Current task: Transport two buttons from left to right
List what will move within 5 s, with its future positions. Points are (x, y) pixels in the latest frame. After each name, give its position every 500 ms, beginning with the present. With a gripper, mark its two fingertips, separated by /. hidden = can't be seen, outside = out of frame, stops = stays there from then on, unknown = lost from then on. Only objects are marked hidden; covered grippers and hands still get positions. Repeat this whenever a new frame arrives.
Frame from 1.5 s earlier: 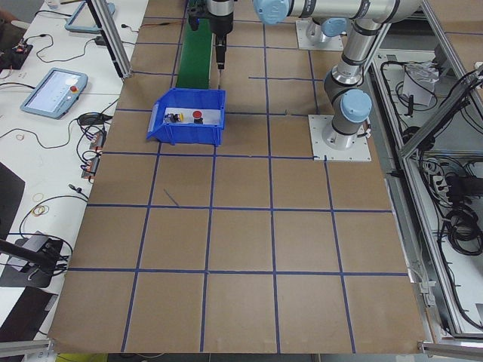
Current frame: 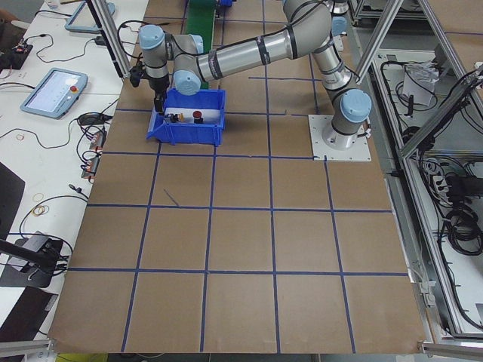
yellow push button: (174, 118) (174, 118) (174, 118) (174, 117) (174, 115) (173, 112) (175, 102) (181, 83) (188, 64) (188, 66) (189, 70)
robot's left gripper: (163, 115)/(165, 100) (162, 120)/(164, 105) (164, 122)/(166, 107) (168, 124)/(169, 109) (170, 125)/(171, 112) (170, 122)/(171, 116) (172, 102)/(173, 97) (182, 74)/(183, 70) (183, 66)/(184, 61) (178, 77)/(179, 72) (182, 77)/(182, 72)

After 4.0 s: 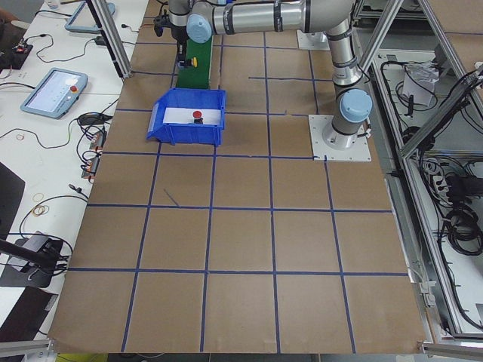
yellow push button: (188, 63) (189, 66) (189, 70) (190, 72) (192, 72) (194, 73) (194, 72) (195, 70) (195, 68) hidden hidden
robot's left gripper: (183, 67)/(183, 62) (178, 77)/(179, 72) (182, 77)/(183, 72) (189, 76)/(189, 71) (189, 77)/(189, 65) (173, 77)/(175, 62) (173, 99)/(176, 83) (184, 110)/(186, 95) (192, 116)/(193, 101) (194, 120)/(196, 104) (195, 122)/(197, 106)

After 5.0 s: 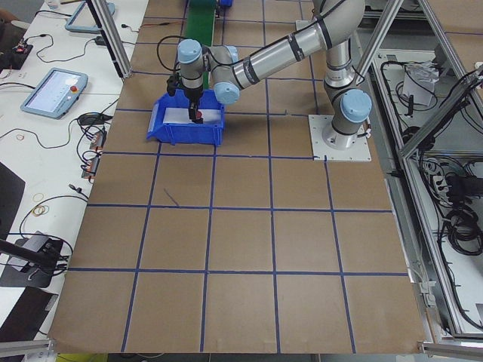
red push button: (198, 117) (198, 117) (198, 117) (196, 109) (194, 100) (192, 90) (190, 84) (188, 78) (186, 73) (186, 75) (186, 77)
robot's left gripper: (195, 122)/(197, 106) (195, 123)/(197, 107) (196, 123)/(197, 108) (199, 123)/(199, 112) (194, 118)/(194, 111) (192, 97)/(193, 90) (193, 66)/(194, 59) (188, 68)/(188, 61) (186, 71)/(187, 65) (186, 74)/(186, 68) (187, 75)/(187, 69)

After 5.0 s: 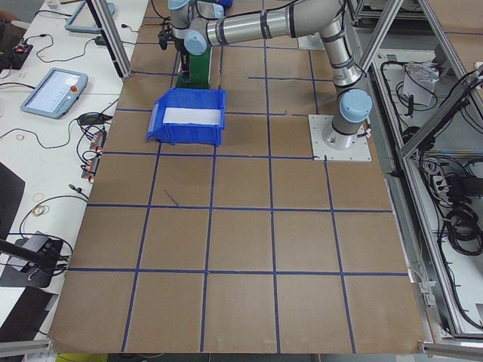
red push button: (186, 77) (186, 76) (187, 75) (187, 72) (188, 69) (188, 67) (188, 65) (189, 64) (189, 62) stops
robot's left gripper: (187, 75)/(187, 69) (187, 77)/(186, 68) (185, 73)/(185, 59) (185, 71)/(185, 57) (193, 73)/(194, 59) (197, 72)/(201, 57) (209, 64)/(213, 49) (216, 61)/(220, 46) (219, 58)/(220, 42) stops
robot's right gripper: outside outside outside outside outside outside (195, 11)/(195, 1) (193, 13)/(194, 3) stops

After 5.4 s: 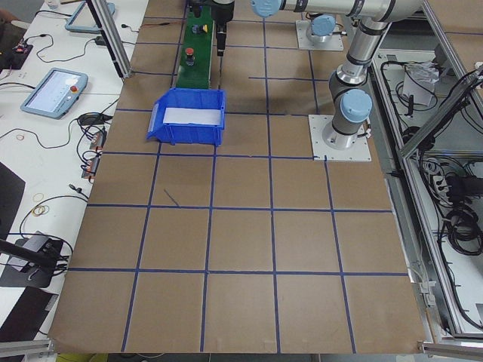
red push button: (189, 57) (190, 54) (190, 52) (190, 50) (191, 49) (191, 47) (191, 45) (192, 44) (192, 42) stops
robot's right gripper: (191, 12)/(192, 3) (192, 12)/(193, 3) (192, 13)/(193, 4) (191, 13)/(193, 5) (193, 17)/(194, 8) (198, 23)/(198, 14) (200, 24)/(200, 19) (193, 7)/(194, 4) outside outside outside

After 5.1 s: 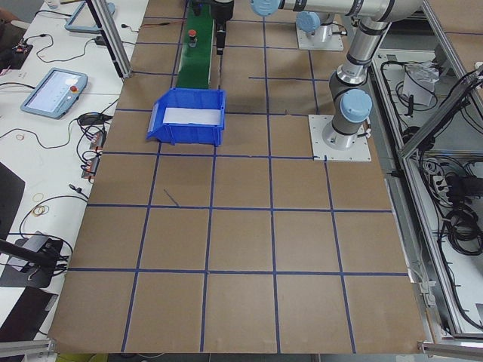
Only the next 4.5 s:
red push button: (192, 38) (192, 36) (193, 35) (193, 33) (193, 32) (194, 30) (194, 28) (194, 27) stops
robot's right gripper: outside outside outside outside outside outside outside (196, 2)/outside (198, 3)/outside (199, 2)/outside

